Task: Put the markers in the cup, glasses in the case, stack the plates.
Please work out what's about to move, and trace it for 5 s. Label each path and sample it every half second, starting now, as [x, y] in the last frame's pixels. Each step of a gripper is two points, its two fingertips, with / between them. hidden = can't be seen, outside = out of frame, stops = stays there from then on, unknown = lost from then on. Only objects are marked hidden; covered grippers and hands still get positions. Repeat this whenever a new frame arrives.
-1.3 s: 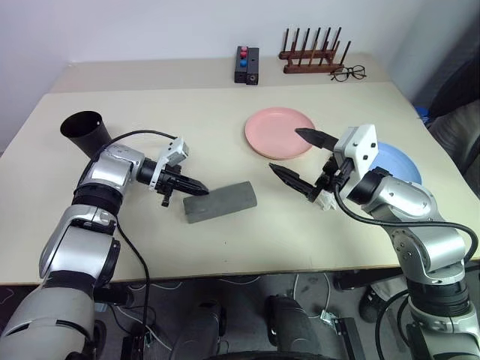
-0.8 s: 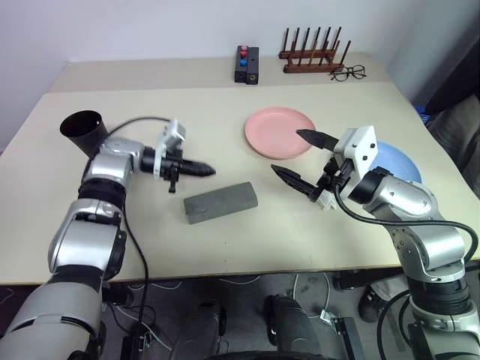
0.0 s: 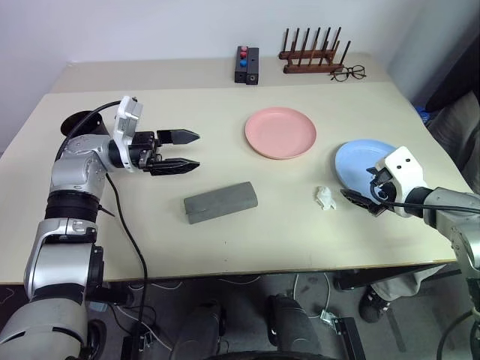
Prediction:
blue plate: [378, 169] [378, 169] [383, 154] [314, 130] [284, 128] [283, 132] stops
crumpled white tissue: [325, 198] [325, 198] [325, 198] [325, 198] [325, 198] [325, 198] [324, 197] [318, 154] [295, 125] [283, 133] [283, 139]
left gripper: [200, 164]/[200, 137] [205, 171]/[207, 140] [202, 162]/[199, 133] [189, 159]/[179, 132] [184, 161]/[172, 134] [196, 176]/[190, 146] [202, 186]/[201, 154] [199, 173]/[193, 142] [198, 161]/[183, 133] [194, 161]/[178, 134] [187, 165]/[173, 137]
right gripper: [340, 191]/[366, 169] [348, 200]/[364, 189] [357, 169]/[361, 165] [295, 150]/[299, 145] [270, 139]/[285, 124] [292, 170]/[315, 151] [315, 196]/[329, 185] [314, 158]/[322, 152] [291, 130]/[298, 125] [282, 121]/[301, 106] [301, 124]/[327, 101]

